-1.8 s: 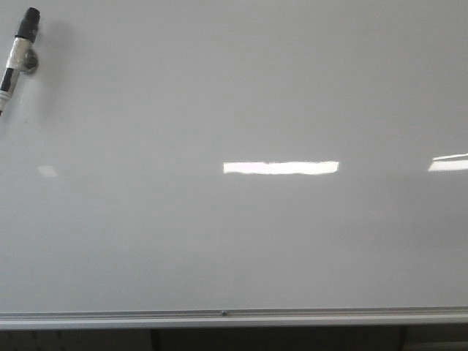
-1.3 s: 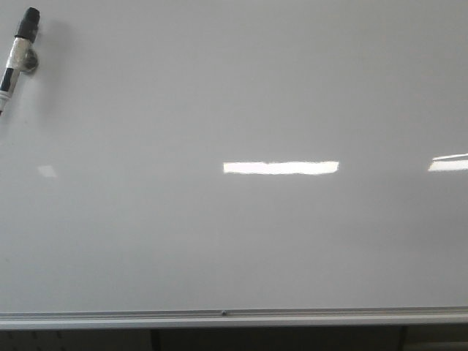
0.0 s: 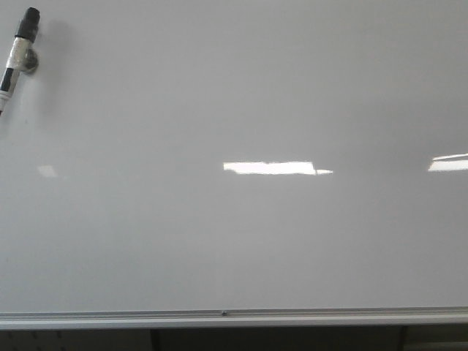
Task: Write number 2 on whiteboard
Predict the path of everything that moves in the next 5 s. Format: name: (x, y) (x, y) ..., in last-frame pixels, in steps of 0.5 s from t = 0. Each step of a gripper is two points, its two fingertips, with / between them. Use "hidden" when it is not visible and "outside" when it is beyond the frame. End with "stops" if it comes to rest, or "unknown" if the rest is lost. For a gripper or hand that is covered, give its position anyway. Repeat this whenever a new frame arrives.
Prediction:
black and white marker with taped magnet: (18, 59) (18, 59) (18, 59) (18, 59) (18, 59) (18, 59) (18, 59) (18, 59) (52, 54) (109, 45) (167, 36)
left gripper: outside outside outside outside outside (10, 48)/(25, 84) (39, 53)/(41, 92) (43, 63)/(29, 97) (60, 76)/(39, 95) (90, 92)/(72, 89) (121, 108)/(104, 83)

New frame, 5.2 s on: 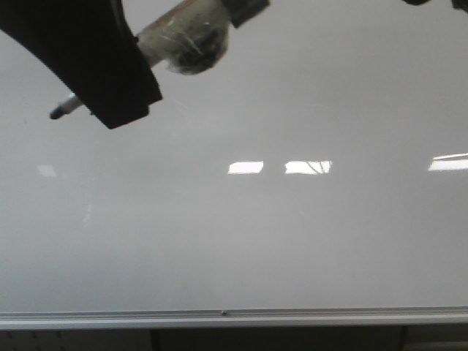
black and white marker with taped magnet: (190, 33) (250, 37) (288, 41) (305, 39) (387, 24) (467, 9) (467, 51) (456, 21) (433, 54) (440, 70) (454, 83)
left gripper: (133, 114)/(117, 80) (184, 130)/(164, 96) (216, 141)/(195, 107) (218, 143)/(196, 108) outside outside outside outside outside outside outside
right gripper: (459, 3)/(413, 0) (425, 14)/(379, 5) (398, 19)/(358, 8) (385, 16)/(357, 9) outside outside outside (467, 14)/(467, 24) (434, 43)/(441, 58) outside outside

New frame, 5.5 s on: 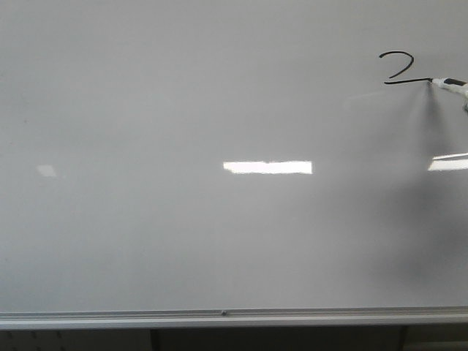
black and white marker with taped magnet: (467, 95) (467, 111) (447, 111) (442, 110) (441, 112) (332, 79) hidden hidden hidden hidden hidden
left gripper: outside outside (358, 113)/(318, 69) (367, 163)/(328, 110) (365, 178)/(330, 126) (263, 128)/(238, 106) outside outside outside outside outside

